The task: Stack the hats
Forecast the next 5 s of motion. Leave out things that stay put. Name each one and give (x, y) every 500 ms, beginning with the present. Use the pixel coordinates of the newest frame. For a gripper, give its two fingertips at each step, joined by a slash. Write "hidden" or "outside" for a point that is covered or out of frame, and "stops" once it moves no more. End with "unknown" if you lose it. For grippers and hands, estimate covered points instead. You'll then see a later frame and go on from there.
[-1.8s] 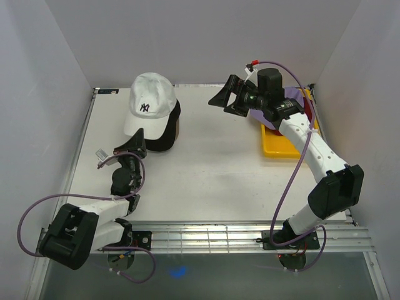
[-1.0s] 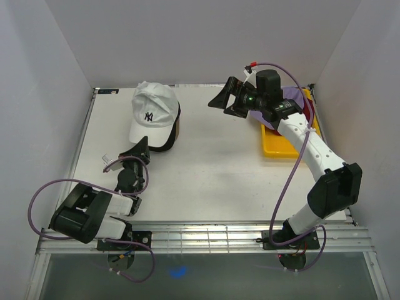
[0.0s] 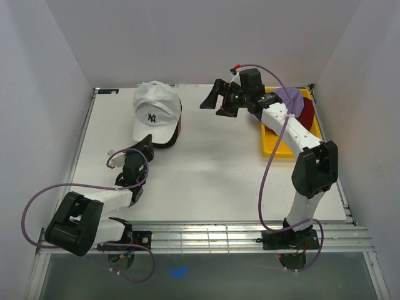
robot's left gripper: (151, 136)/(151, 136) (154, 141)/(153, 135) (152, 159)/(153, 146) (143, 124)/(148, 112) (124, 86)/(132, 75) (133, 86)/(141, 78) (141, 91)/(146, 84) (142, 92)/(147, 85) (140, 93)/(146, 85) (137, 89)/(144, 81) (136, 86)/(143, 79)
robot's right gripper: (201, 107)/(216, 113) (200, 104)/(214, 110) (193, 93)/(208, 97) (180, 82)/(191, 83) (172, 81)/(182, 81) (172, 85)/(181, 85) (171, 86)/(180, 86) (173, 91)/(180, 92) (193, 80)/(199, 83) (184, 73)/(189, 75) (175, 82)/(180, 83)

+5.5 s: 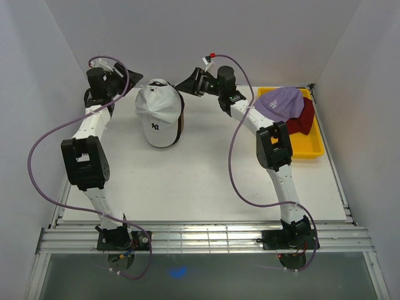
robot's left gripper: (134, 83)/(141, 75) (134, 78)/(141, 71) (141, 83)/(147, 78) (146, 87)/(152, 83) (149, 87)/(151, 85) (149, 87)/(152, 85) (150, 87)/(156, 83) (153, 87)/(159, 83) stops
robot's right gripper: (175, 88)/(180, 89) (172, 91)/(177, 92) (172, 91)/(176, 92) (172, 90)/(175, 90) (174, 90)/(175, 90) (177, 94)/(178, 94) (187, 91)/(192, 94) (187, 75)/(191, 79) (176, 84)/(180, 88) (173, 87)/(178, 90) (173, 88)/(177, 90)

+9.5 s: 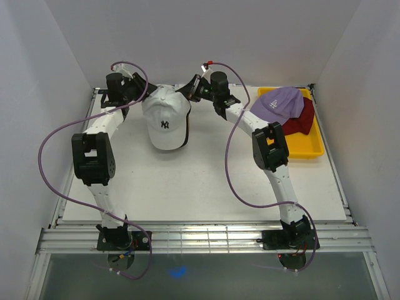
robot's left gripper: (151, 91)/(156, 88) (148, 95)/(156, 90) (144, 96)/(154, 89) (133, 93)/(140, 83) (132, 85)/(139, 77) (149, 96)/(155, 92) (146, 101)/(150, 96) (145, 104)/(152, 97) (143, 104)/(152, 97) (140, 104)/(150, 96) (137, 89)/(147, 81)
robot's right gripper: (177, 94)/(177, 94) (178, 94)/(179, 94) (179, 94)/(180, 94) (183, 96)/(184, 96) (183, 96)/(184, 97) (183, 94)/(184, 95) (181, 92)/(183, 93) (181, 93)/(184, 95) (186, 90)/(192, 96) (190, 78)/(197, 85) (211, 83)/(222, 91)

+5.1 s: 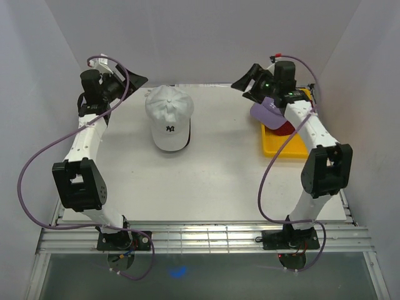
purple LA cap: (277, 106) (277, 106) (277, 106) (276, 105) (279, 73) (229, 61) (180, 70) (166, 84) (167, 90) (165, 88) (165, 83)
robot's left gripper: (137, 86)/(147, 79) (159, 94)/(169, 89) (160, 101)/(170, 96) (160, 104)/(170, 99) (158, 98)/(169, 93) (152, 82)/(165, 77) (139, 77)/(152, 70) (137, 80)/(150, 74) (140, 102)/(151, 93) (138, 104)/(148, 95) (144, 100)/(152, 93)
robot's right gripper: (233, 86)/(244, 94) (281, 83)/(292, 94) (281, 98)/(292, 109) (284, 103)/(284, 103) (288, 73)/(288, 73) (241, 53)/(242, 53) (183, 67)/(183, 67) (174, 76)/(174, 76) (175, 85)/(175, 85) (174, 82)/(174, 82) (174, 78)/(174, 78)

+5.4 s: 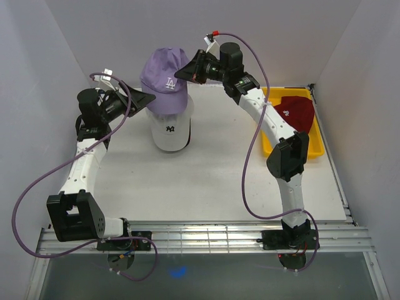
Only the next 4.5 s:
purple LA cap: (166, 81) (161, 81) (157, 66) (155, 53) (160, 58) (163, 65) (165, 75) (163, 70) (163, 77) (165, 85)
robot's left gripper: (148, 101)/(154, 95) (154, 95)/(154, 95) (150, 75)/(150, 75) (145, 65)/(145, 65) (150, 74)/(150, 74) (153, 86)/(153, 86) (155, 94)/(155, 94) (152, 87)/(152, 87) (153, 93)/(153, 93) (155, 105)/(155, 105)
robot's right gripper: (175, 75)/(175, 75) (175, 72)/(176, 73) (188, 56)/(196, 62) (180, 73)/(186, 82) (176, 77)/(178, 82) (179, 86)/(180, 86) (180, 95)/(180, 96) (177, 91)/(178, 91) (178, 98)/(179, 99) (180, 110)/(181, 111)

